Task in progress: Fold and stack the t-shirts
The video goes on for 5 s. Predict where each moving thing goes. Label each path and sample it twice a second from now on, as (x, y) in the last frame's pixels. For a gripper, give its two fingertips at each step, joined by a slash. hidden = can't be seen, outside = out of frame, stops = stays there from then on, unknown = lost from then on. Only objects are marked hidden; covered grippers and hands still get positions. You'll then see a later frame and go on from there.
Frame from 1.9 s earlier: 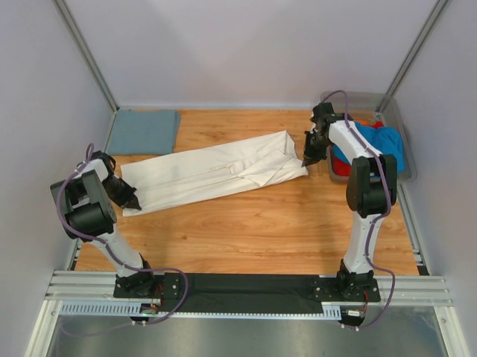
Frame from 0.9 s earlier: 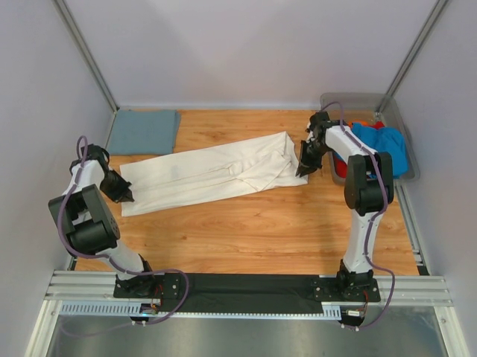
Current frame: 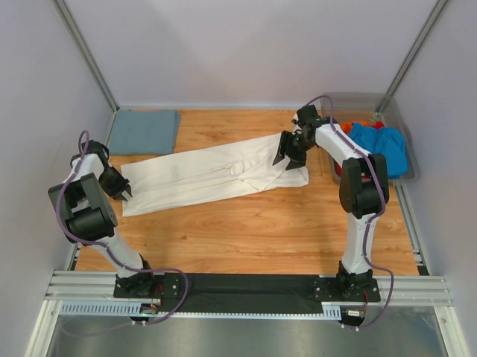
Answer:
robot's left gripper: (127, 199)/(131, 196) (128, 205)/(132, 202) (131, 204)/(131, 204) (131, 203)/(131, 203) (131, 203)/(131, 203) (132, 202)/(132, 202) (131, 199)/(131, 199) (127, 187)/(127, 187) (127, 191)/(127, 191) (123, 197)/(127, 192) (140, 190)/(144, 187)
robot's right gripper: (275, 164)/(287, 169) (274, 163)/(285, 168) (275, 161)/(280, 164) (281, 170)/(287, 175) (275, 171)/(281, 176) (274, 170)/(276, 172) (270, 160)/(270, 160) (265, 143)/(265, 143) (262, 138)/(262, 138) (261, 136)/(261, 137) (271, 135)/(278, 141)

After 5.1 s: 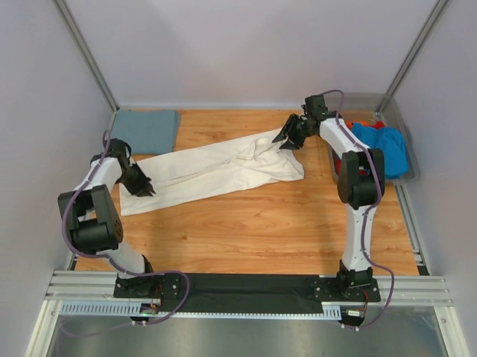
white t-shirt: (212, 172) (214, 179) (217, 193) stops
robot's left gripper: (152, 194)/(154, 193) (155, 201)/(156, 201) (151, 218)/(155, 214) (183, 210)/(184, 210) (191, 206)/(193, 205) (170, 184)/(174, 183) (149, 204)/(153, 203) (154, 213)/(157, 212) (157, 213)/(160, 211) (158, 214)/(161, 213) (163, 214)/(166, 212)
robot's right gripper: (274, 143)/(280, 148) (288, 174)/(289, 175) (296, 183)/(310, 186) (225, 200)/(226, 200) (220, 198)/(220, 198) (225, 195)/(226, 195) (260, 173)/(271, 176) (261, 170)/(272, 172) (261, 173)/(263, 173) (255, 167)/(255, 167) (252, 168)/(252, 168)

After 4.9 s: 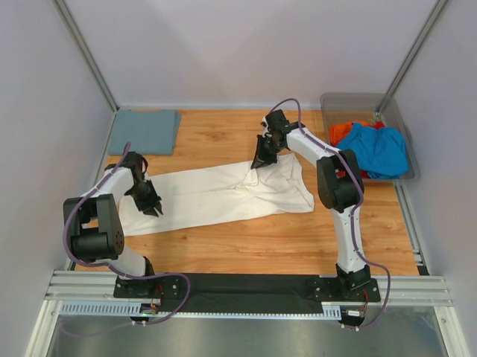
robot's left gripper: (159, 215)/(162, 213) (203, 199)/(209, 196) (242, 197)/(246, 191) (253, 185)/(258, 180) (252, 196)/(259, 190) (252, 193)/(256, 189) (253, 192)/(258, 188) (255, 191)/(255, 191) stops
robot's right gripper: (252, 168)/(253, 168) (253, 179)/(253, 179) (258, 179)/(269, 189) (277, 163)/(288, 172) (279, 163)/(290, 172) (280, 166)/(291, 174) (281, 166)/(291, 174) (281, 170)/(288, 175) (281, 169)/(288, 175) (284, 172)/(284, 172) (289, 171)/(289, 171)

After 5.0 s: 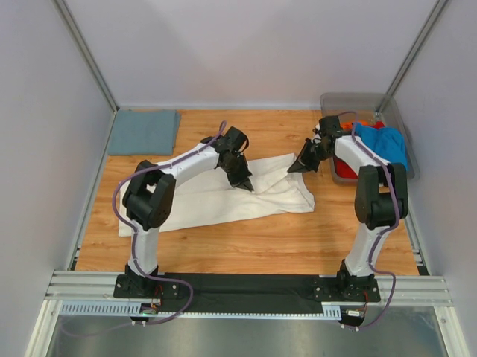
robot's left gripper: (253, 190)/(253, 190) (242, 201)/(242, 201) (241, 208)/(241, 208) (234, 199)/(242, 196) (237, 197)/(242, 194) (241, 194)/(241, 194) (238, 194)/(238, 194) (238, 192)/(238, 192) (233, 189)/(239, 186) (244, 192)/(244, 192) (231, 191)/(235, 190)
robot's right gripper: (289, 171)/(289, 171) (291, 188)/(291, 188) (292, 198)/(292, 198) (287, 176)/(297, 181) (282, 173)/(288, 177) (279, 176)/(283, 179) (283, 182)/(283, 182) (286, 178)/(286, 178) (290, 172)/(293, 175) (279, 183)/(283, 185) (283, 190)/(290, 192)

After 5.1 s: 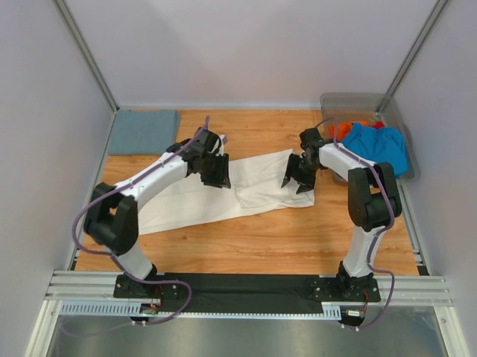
white t-shirt: (218, 193) (218, 193) (222, 189) (232, 187) (243, 202) (246, 209) (243, 201) (242, 199) (243, 196) (244, 190) (251, 190)
robot's left gripper: (223, 187)/(230, 187) (196, 206)/(208, 207) (192, 198)/(205, 201) (204, 200)/(214, 200) (245, 241)/(255, 240) (234, 200)/(244, 198) (217, 209)/(227, 206) (214, 220)/(224, 217) (208, 230)/(218, 226) (213, 225)/(223, 221) (223, 233)/(233, 229)
robot's right gripper: (283, 186)/(296, 192) (249, 172)/(271, 184) (257, 168)/(278, 175) (269, 142)/(292, 146) (277, 142)/(303, 144) (266, 161)/(288, 160) (247, 140)/(268, 140) (252, 137)/(276, 139) (235, 185)/(258, 184) (239, 170)/(260, 162) (257, 173)/(283, 170)

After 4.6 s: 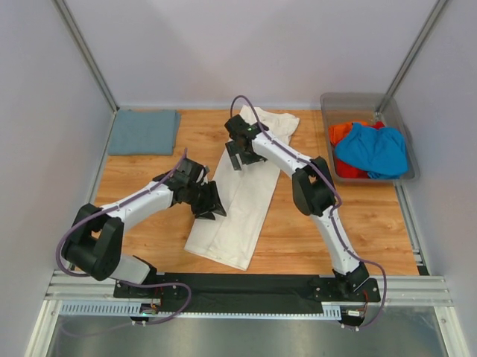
white t-shirt: (244, 188) (254, 191) (256, 192) (256, 192) (256, 192) (256, 193) (256, 193) (257, 183) (258, 167) (258, 165) (260, 162)
robot's left gripper: (216, 218)/(226, 215) (233, 237)/(243, 233) (232, 232)/(242, 230) (208, 261)/(219, 259) (211, 263)/(221, 261) (220, 269)/(220, 269) (216, 270)/(216, 270) (227, 219)/(227, 219) (231, 176)/(231, 176) (235, 171)/(235, 171) (233, 170)/(235, 169)
robot's right gripper: (244, 168)/(265, 160) (261, 185)/(287, 183) (280, 223)/(296, 225) (276, 263)/(292, 265) (276, 265)/(288, 268) (282, 270)/(282, 270) (286, 272)/(286, 272) (289, 232)/(289, 232) (287, 178)/(287, 178) (287, 172)/(287, 172) (288, 166)/(289, 168)

